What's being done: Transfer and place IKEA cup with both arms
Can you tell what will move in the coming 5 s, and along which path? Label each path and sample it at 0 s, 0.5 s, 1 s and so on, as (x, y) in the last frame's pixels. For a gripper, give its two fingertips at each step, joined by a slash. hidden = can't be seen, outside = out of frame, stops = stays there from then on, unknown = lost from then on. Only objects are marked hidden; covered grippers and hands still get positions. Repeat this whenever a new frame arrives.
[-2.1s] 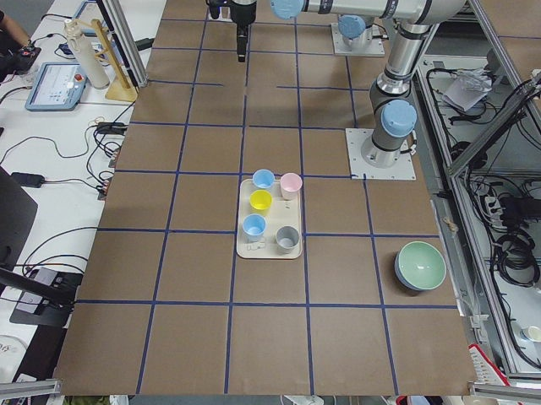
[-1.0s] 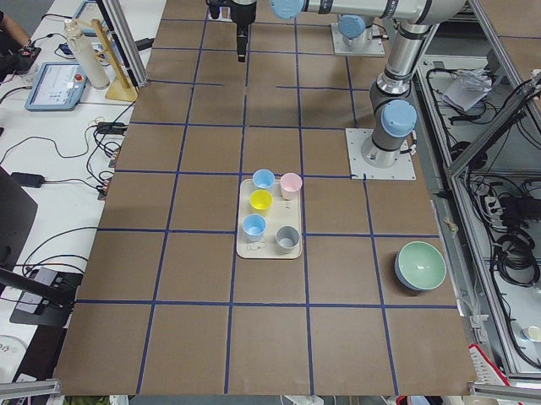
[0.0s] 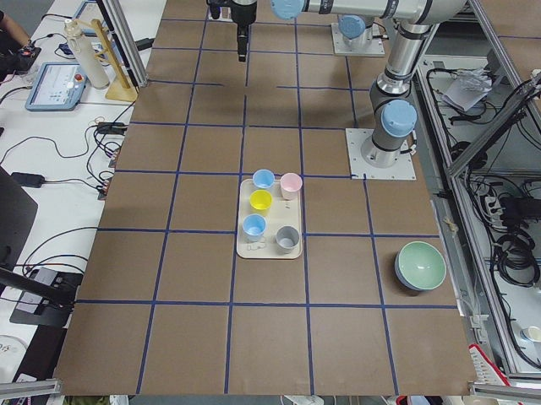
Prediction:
robot's left gripper: (242, 62)/(243, 44) (243, 66)/(243, 47) (245, 72)/(241, 48) (246, 63)/(241, 36) (246, 49)/(241, 22) (242, 34)/(238, 6) (242, 12)/outside (247, 3)/outside outside outside outside
robot's right gripper: outside outside outside outside outside outside/(247, 5) outside/(249, 4) outside/(252, 5) stops

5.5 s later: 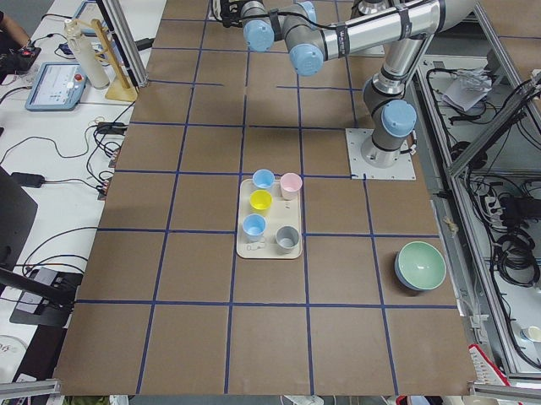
cream plastic cup: hidden hidden (244, 40) (250, 80) (255, 119) (269, 157) (288, 193) (290, 200) (291, 205) (292, 210) (291, 213)
robot's left gripper: outside outside (242, 31)/(242, 30) (244, 71)/(244, 71) (253, 111)/(253, 110) (271, 150)/(271, 150) (289, 183)/(289, 183) (298, 195)/(298, 194) (295, 198)/(295, 197) (292, 199)/(292, 198) (291, 203)/(292, 194)
robot's right gripper: outside/(253, 7) outside/(247, 2) outside/(246, 1) outside/(255, 0) outside outside outside stops

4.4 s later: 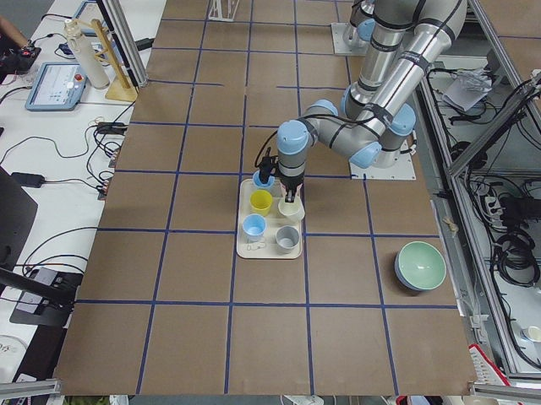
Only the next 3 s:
robot's left gripper: (292, 199)/(292, 198) (291, 202)/(292, 196) (290, 204)/(291, 183) (285, 168)/(283, 146) (272, 112)/(266, 93) (259, 73)/(254, 55) (260, 63)/(258, 46)

